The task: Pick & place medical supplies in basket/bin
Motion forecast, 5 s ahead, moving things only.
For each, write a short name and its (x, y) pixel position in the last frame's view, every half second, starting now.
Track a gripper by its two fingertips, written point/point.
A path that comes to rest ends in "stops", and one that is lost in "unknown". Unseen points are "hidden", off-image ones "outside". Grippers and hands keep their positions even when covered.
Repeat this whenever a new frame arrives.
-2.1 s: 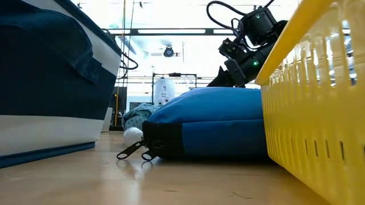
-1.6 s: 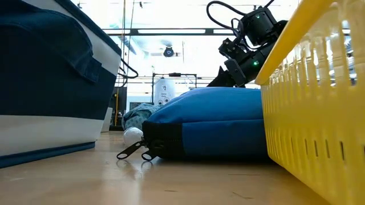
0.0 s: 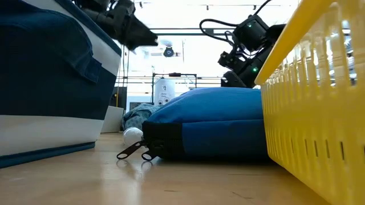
left gripper: (157, 37)/(157, 44) (144, 33)/(147, 42) (142, 50)/(143, 56) (140, 47)/(141, 54) (139, 52)/(140, 58) (139, 52)/(140, 58) (139, 52)/(140, 59) (139, 53)/(140, 60) (141, 42)/(144, 51) (144, 31)/(149, 42) (150, 21)/(153, 35)
right gripper: (213, 103)/(217, 104) (217, 108)/(224, 108) (233, 120)/(246, 120) (244, 129)/(259, 128) (245, 131)/(258, 131) (247, 132)/(254, 132) (244, 128)/(252, 128) (222, 105)/(229, 105) (196, 79)/(202, 79) (169, 54)/(174, 53) (153, 38)/(157, 38)

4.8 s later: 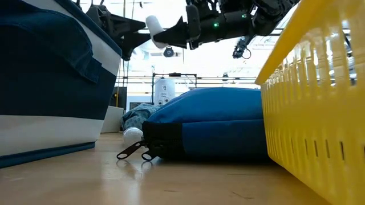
white gauze roll: (157, 32) (156, 32) (156, 32) (156, 34) (155, 37) (150, 36) (140, 27) (139, 15) (148, 21) (155, 27) (156, 28)
left gripper: (146, 24)/(151, 36) (155, 17)/(155, 32) (159, 17)/(161, 24) (160, 19)/(162, 24) (160, 21)/(162, 26) (155, 19)/(158, 24) (146, 11)/(148, 14) (143, 0)/(146, 2) (156, 2)/(158, 6) (163, 8)/(165, 12) (164, 10)/(166, 14)
right gripper: (153, 38)/(158, 38) (152, 39)/(156, 38) (152, 39)/(156, 38) (152, 40)/(156, 39) (155, 51)/(160, 53) (163, 71)/(167, 74) (175, 90)/(180, 92) (179, 91)/(184, 94) (168, 69)/(173, 74) (159, 38)/(165, 48) (157, 32)/(163, 42)

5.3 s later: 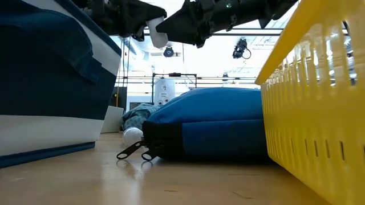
white gauze roll: (157, 29) (157, 27) (157, 28) (164, 47) (207, 26) (273, 0) hidden hidden hidden hidden hidden
yellow plastic basket: (334, 102) (334, 102) (334, 102) (334, 102) (334, 102) (334, 102) (333, 103) (330, 107) (327, 110) (328, 117) (328, 117)
left gripper: (165, 11)/(167, 15) (165, 9)/(167, 14) (165, 5)/(168, 11) (159, 0)/(168, 7) (161, 0)/(169, 12) (161, 1)/(169, 13) (161, 2)/(169, 14) (161, 6)/(169, 17) stops
right gripper: (156, 28)/(163, 38) (156, 28)/(162, 35) (156, 31)/(161, 34) (165, 51)/(170, 52) (214, 29)/(222, 30) (277, 0)/(291, 0) outside outside outside outside (261, 79)/(277, 80)

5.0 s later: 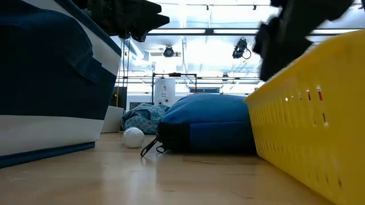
blue zippered pouch: (216, 124) (216, 124) (216, 124) (213, 123) (204, 123) (197, 123) stops
yellow plastic basket: (328, 117) (328, 117) (328, 117) (323, 114) (308, 108) (297, 102) stops
left gripper: (161, 9)/(169, 19) (161, 9)/(169, 20) (161, 9)/(169, 20) (162, 10)/(169, 21) (162, 12)/(170, 23) (163, 14)/(170, 25) stops
right gripper: (261, 79)/(277, 80) (258, 94)/(273, 95) (255, 109)/(270, 110) (255, 120)/(270, 120) (259, 125)/(273, 125) (263, 128)/(276, 128) (265, 129)/(276, 129) (267, 130)/(275, 130) (262, 119)/(269, 119) (248, 89)/(255, 90) (257, 73)/(265, 74)

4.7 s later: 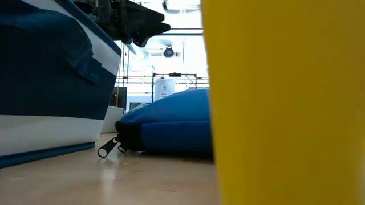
yellow plastic basket: (297, 102) (297, 102) (297, 102) (297, 102) (297, 102) (300, 102) (308, 101) (317, 100) stops
right gripper: (242, 77)/(249, 78) (267, 71)/(275, 72) (292, 65)/(301, 66) (307, 69)/(315, 70) (315, 79)/(323, 80) (318, 86)/(327, 88) (316, 89)/(325, 90) (314, 91)/(322, 92) (309, 89)/(318, 90) (294, 97)/(303, 99) (293, 96)/(301, 97)

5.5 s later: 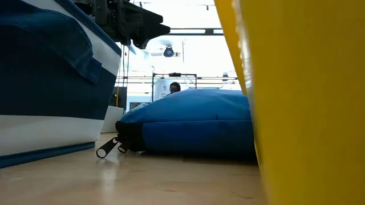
blue zippered pouch: (197, 123) (202, 123) (204, 124) (207, 124) (207, 124) (207, 124) (222, 123) (236, 123) stops
yellow plastic basket: (317, 100) (328, 98) (333, 106) (334, 117) stops
left gripper: (163, 19)/(171, 30) (163, 19)/(171, 30) (163, 19)/(171, 30) (163, 19)/(171, 30) (163, 19)/(171, 30) (163, 19)/(171, 30) (165, 38)/(169, 45) (168, 58)/(167, 60) (172, 65)/(168, 68) (176, 72)/(170, 76) (178, 76)/(171, 80)
right gripper: (297, 91)/(303, 92) (282, 89)/(288, 90) (254, 71)/(259, 74) (237, 64)/(243, 68) (227, 74)/(233, 78) (234, 90)/(241, 93) (233, 92)/(238, 95) (231, 95)/(234, 96) (216, 79)/(220, 81) (202, 63)/(205, 65) (193, 53)/(197, 56)

